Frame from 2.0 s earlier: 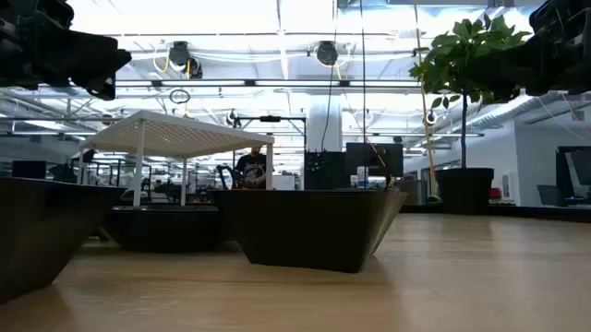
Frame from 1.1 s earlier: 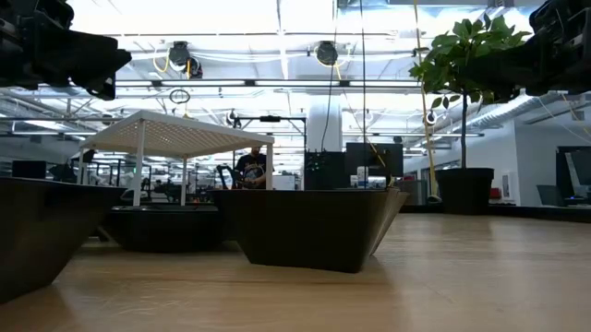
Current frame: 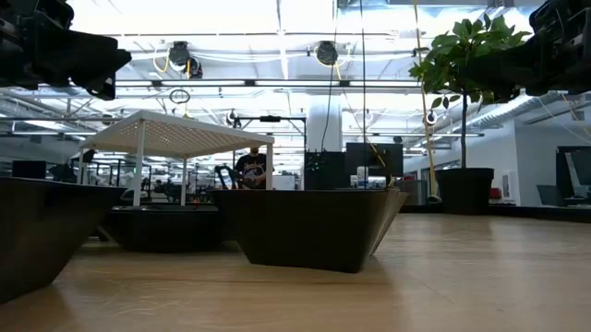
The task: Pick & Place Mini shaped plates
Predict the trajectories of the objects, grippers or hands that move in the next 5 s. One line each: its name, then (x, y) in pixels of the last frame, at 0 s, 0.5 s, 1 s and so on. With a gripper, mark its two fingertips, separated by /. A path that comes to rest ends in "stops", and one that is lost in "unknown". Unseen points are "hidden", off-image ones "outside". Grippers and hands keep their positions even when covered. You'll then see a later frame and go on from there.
robot's left gripper: (130, 52)/(114, 41) (129, 52)/(114, 41) (130, 52)/(114, 41) (129, 52)/(114, 41) (130, 31)/(116, 20) (127, 15)/outside (143, 21)/outside (267, 14)/outside (313, 150)/(318, 149) (276, 186)/(274, 191) (282, 204)/(274, 216)

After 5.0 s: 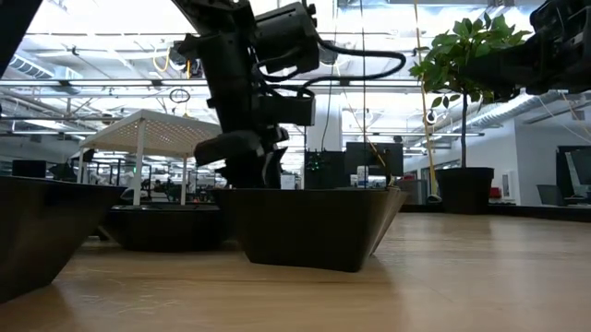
small black plate: hidden hidden hidden (260, 36) (207, 71) (142, 116) hidden hidden hidden hidden hidden
robot's left gripper: (282, 205)/(274, 216) (283, 219)/(279, 224) (292, 195)/(291, 195) (289, 45)/(289, 45) (169, 58)/(169, 58) (147, 124)/(147, 125) (140, 138)/(140, 138) (140, 142)/(143, 143) (153, 130)/(162, 134) (172, 78)/(183, 79) outside

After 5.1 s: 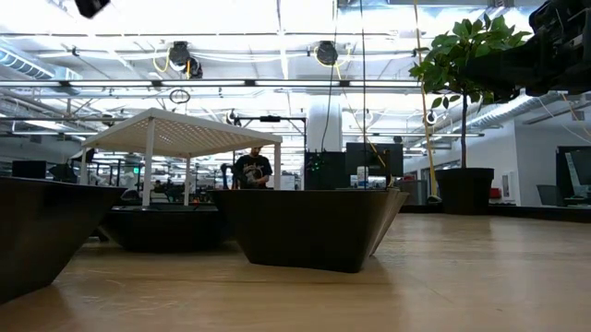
robot's left gripper: outside (124, 28)/outside (128, 35)/(106, 11) (134, 59)/(112, 37) (167, 21)/outside (292, 72)/(297, 62) (337, 174)/(346, 172) (334, 212)/(343, 214) (335, 171)/(344, 173) (329, 194)/(337, 197) (326, 207)/(334, 211)

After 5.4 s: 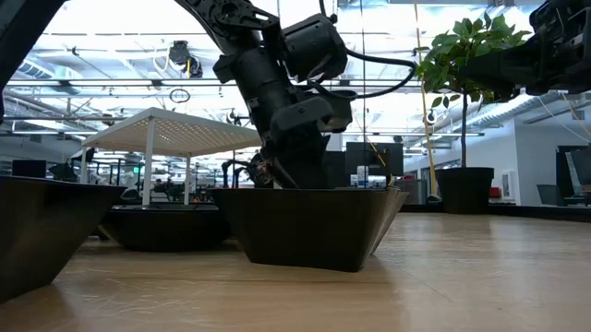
small black plate: hidden hidden hidden (329, 166) (303, 54) (239, 73) (174, 92) (136, 103) hidden hidden hidden
robot's left gripper: (325, 216)/(332, 212) (325, 214)/(331, 214) (328, 212)/(329, 212) (329, 148)/(329, 148) (283, 37)/(284, 37) (189, 37)/(189, 37) (125, 74)/(126, 74) (118, 103)/(118, 103) (114, 106)/(118, 106) (159, 87)/(163, 86) outside

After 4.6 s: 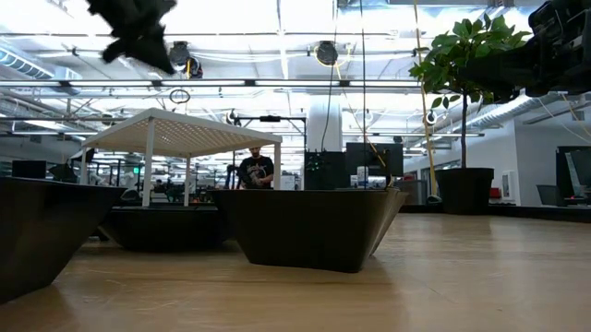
small black plate: hidden hidden hidden hidden hidden hidden hidden hidden hidden (281, 172) (295, 109)
robot's left gripper: (179, 71)/(181, 69) outside (278, 10)/outside (288, 166)/(282, 167) (278, 193)/(273, 193) (262, 214)/(256, 215) (262, 214)/(257, 215) (259, 214)/(258, 215) (260, 210)/(260, 210) (287, 156)/(287, 156) (299, 108)/(299, 108)

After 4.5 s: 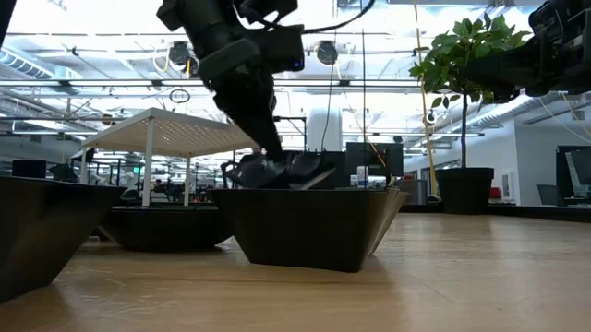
small black plate: (281, 172) (295, 109) (309, 45) (287, 32) (287, 38) (238, 17) (185, 24) (156, 44) (140, 81) hidden hidden
robot's left gripper: (287, 156)/(287, 156) (299, 108)/(299, 108) (307, 31)/(307, 31) (280, 27)/(280, 27) (281, 25)/(281, 25) (227, 15)/(227, 14) (163, 30)/(163, 30) (139, 37)/(139, 37) (126, 89)/(126, 89) (117, 96)/(117, 96) (121, 117)/(121, 117)

